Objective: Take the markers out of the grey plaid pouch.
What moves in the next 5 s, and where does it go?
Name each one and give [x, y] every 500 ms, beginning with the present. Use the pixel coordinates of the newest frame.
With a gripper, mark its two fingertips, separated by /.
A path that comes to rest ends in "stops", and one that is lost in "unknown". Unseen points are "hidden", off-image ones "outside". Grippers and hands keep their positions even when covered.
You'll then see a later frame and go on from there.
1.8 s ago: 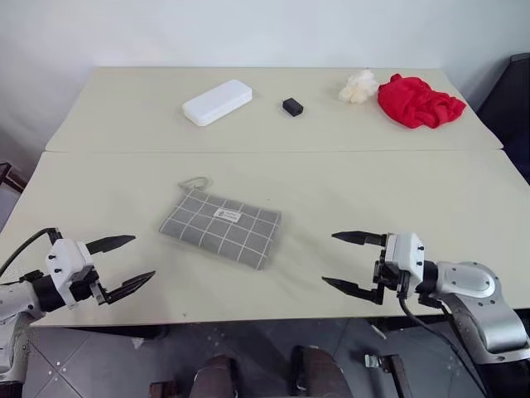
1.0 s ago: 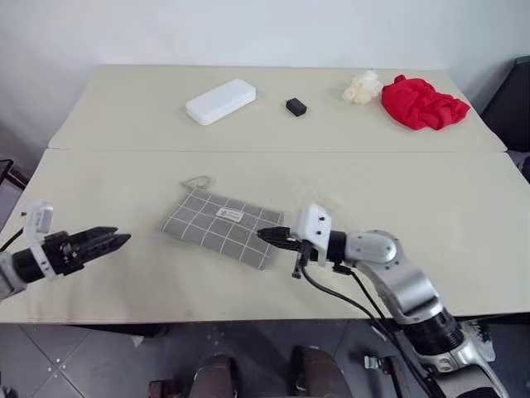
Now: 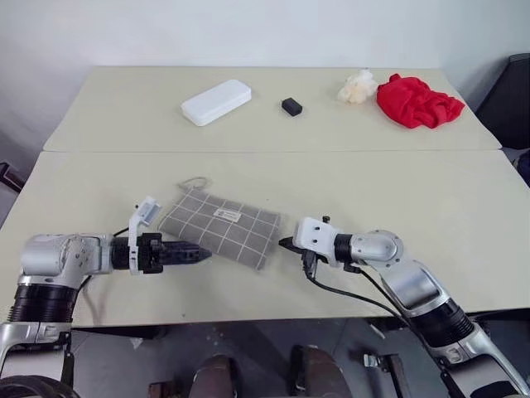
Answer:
grey plaid pouch: [221, 227] [221, 227] [224, 228] [238, 240] [255, 255] [261, 259] [269, 254] [274, 251] [272, 252] [268, 247] [261, 231]
left gripper: [212, 254]/[204, 255] [188, 223]/[181, 225] [190, 202]/[183, 205] [218, 212]/[211, 214] [227, 234]/[219, 236] [238, 251]/[230, 253] [258, 260]/[250, 262] [234, 252]/[226, 255] [229, 238]/[220, 242] [240, 228]/[230, 232] [230, 217]/[222, 219]
right gripper: [278, 243]/[280, 240] [276, 234]/[277, 231] [274, 230]/[276, 228] [282, 238]/[283, 235] [297, 256]/[299, 254] [299, 252]/[301, 249] [285, 231]/[287, 228] [288, 228]/[290, 226] [297, 239]/[298, 237] [301, 244]/[304, 237] [308, 239]/[313, 222]

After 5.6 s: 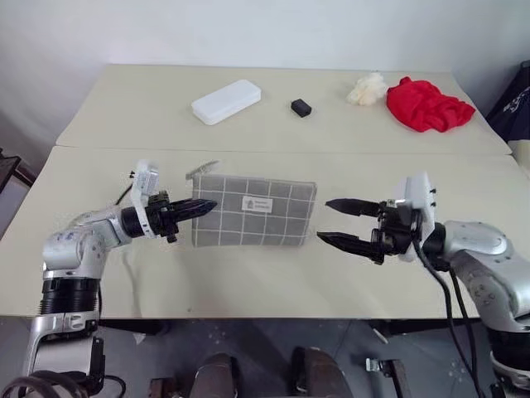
grey plaid pouch: [253, 211] [275, 215] [285, 221] [285, 220] [280, 199] [278, 198] [271, 195] [271, 196] [271, 197] [280, 200] [301, 213]
left gripper: [218, 203]/[212, 204] [242, 201]/[238, 197] [251, 206]/[248, 200] [251, 204]/[248, 198] [241, 184]/[238, 180] [236, 193]/[232, 189] [234, 194]/[230, 190] [234, 196]/[229, 193] [234, 198]/[230, 195] [242, 200]/[238, 197] [261, 210]/[258, 205]
right gripper: [316, 234]/[325, 203] [269, 189]/[286, 175] [237, 187]/[258, 174] [248, 172]/[251, 169] [267, 145]/[271, 143] [301, 139]/[303, 136] [336, 154]/[338, 151] [348, 165]/[351, 163] [359, 163]/[363, 160] [355, 169]/[359, 156] [321, 186]/[322, 181]

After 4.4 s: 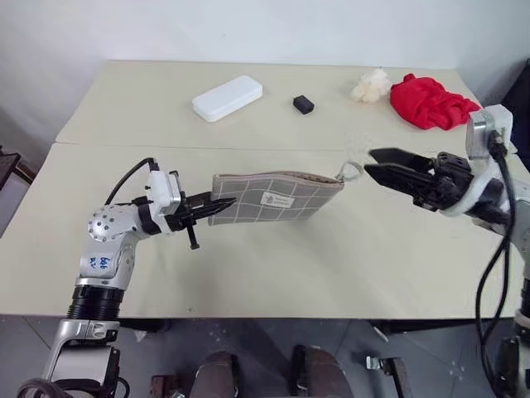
grey plaid pouch: [274, 197] [301, 213] [300, 213] [298, 214] [297, 215] [287, 226] [281, 224] [277, 222] [278, 216] [277, 207] [274, 208]
green marker: hidden hidden hidden hidden hidden hidden hidden hidden hidden [284, 208] [350, 194]
left gripper: [237, 198]/[233, 195] [261, 210]/[258, 205] [263, 212]/[260, 207] [262, 214]/[259, 209] [260, 216]/[257, 211] [254, 236]/[252, 231] [252, 240]/[250, 235] [252, 243]/[249, 238] [249, 233]/[246, 228] [244, 222]/[241, 217] [240, 224]/[236, 220]
right gripper: [364, 167]/[369, 152] [321, 180]/[323, 174] [320, 211]/[320, 208] [315, 213]/[316, 209] [311, 220]/[311, 216] [282, 230]/[282, 222] [267, 232]/[266, 222] [255, 230]/[254, 221] [259, 223]/[258, 214] [275, 216]/[276, 205] [349, 198]/[352, 190]

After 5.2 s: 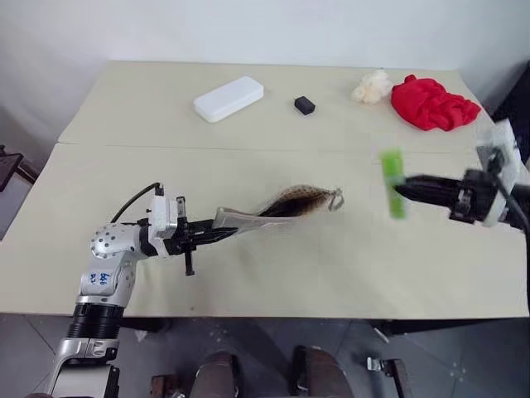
grey plaid pouch: [273, 211] [283, 221] [296, 232] [296, 233] [294, 234] [290, 233] [286, 225] [286, 219] [284, 221] [281, 223] [278, 225]
green marker: [394, 184] [413, 220] [418, 247] [418, 247] [418, 247] hidden hidden hidden hidden hidden hidden
left gripper: [238, 228]/[235, 224] [245, 233]/[242, 228] [253, 237]/[250, 232] [254, 239]/[252, 234] [255, 241]/[252, 236] [255, 241]/[253, 236] [256, 238]/[252, 233] [254, 236]/[251, 231] [252, 237]/[249, 232] [250, 237]/[248, 232] [248, 238]/[246, 233]
right gripper: [393, 188]/[397, 182] [404, 190]/[410, 178] [401, 177]/[412, 156] [342, 203]/[345, 187] [292, 234]/[292, 224] [273, 238]/[272, 232] [268, 230]/[267, 224] [267, 230]/[266, 220] [263, 233]/[261, 222] [258, 236]/[257, 223] [257, 241]/[255, 220]

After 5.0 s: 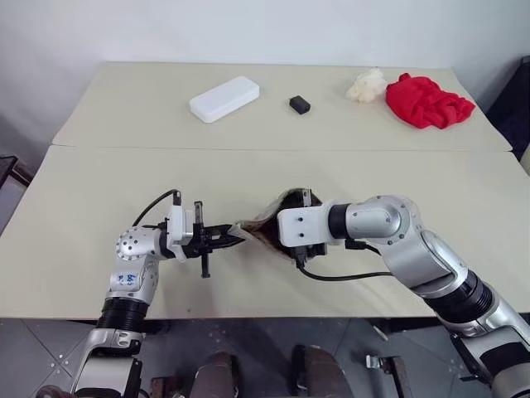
grey plaid pouch: [278, 225] [275, 226] [267, 216] [268, 217] [264, 216] [258, 215] [257, 217] [260, 218] [261, 217] [274, 224] [286, 230]
left gripper: [248, 238]/[246, 233] [247, 238]/[245, 233] [246, 240]/[245, 235] [248, 235]/[247, 231] [247, 235]/[246, 230] [245, 241]/[244, 236] [242, 245]/[241, 240] [238, 242]/[237, 237] [232, 240]/[231, 235] [244, 244]/[243, 239] [257, 248]/[254, 244]
right gripper: [257, 241]/[255, 220] [254, 240]/[253, 221] [241, 233]/[240, 216] [245, 235]/[243, 218] [237, 232]/[235, 216] [233, 230]/[232, 217] [235, 231]/[233, 222] [242, 229]/[240, 222] [249, 226]/[248, 221] [269, 231]/[267, 225] [289, 235]/[287, 228]

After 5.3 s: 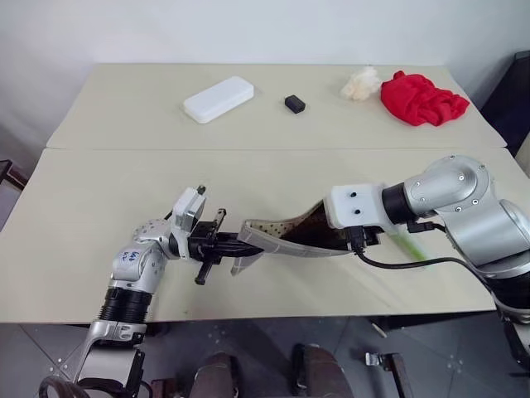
grey plaid pouch: [294, 234] [287, 232] [282, 229] [279, 228] [278, 228] [277, 227] [277, 226] [282, 228] [280, 226] [282, 224] [285, 223]
left gripper: [264, 250]/[261, 246] [258, 245]/[256, 240] [255, 240]/[253, 235] [254, 239]/[252, 234] [254, 240]/[251, 235] [253, 241]/[250, 236] [252, 243]/[249, 238] [254, 246]/[252, 241] [252, 243]/[250, 238] [253, 240]/[251, 235] [255, 238]/[252, 233]
right gripper: [301, 238]/[299, 230] [275, 244]/[272, 228] [264, 244]/[261, 227] [259, 245]/[256, 229] [257, 246]/[253, 230] [256, 247]/[251, 231] [254, 248]/[248, 232] [260, 247]/[255, 235] [256, 242]/[253, 233] [262, 237]/[259, 230] [270, 234]/[267, 227]

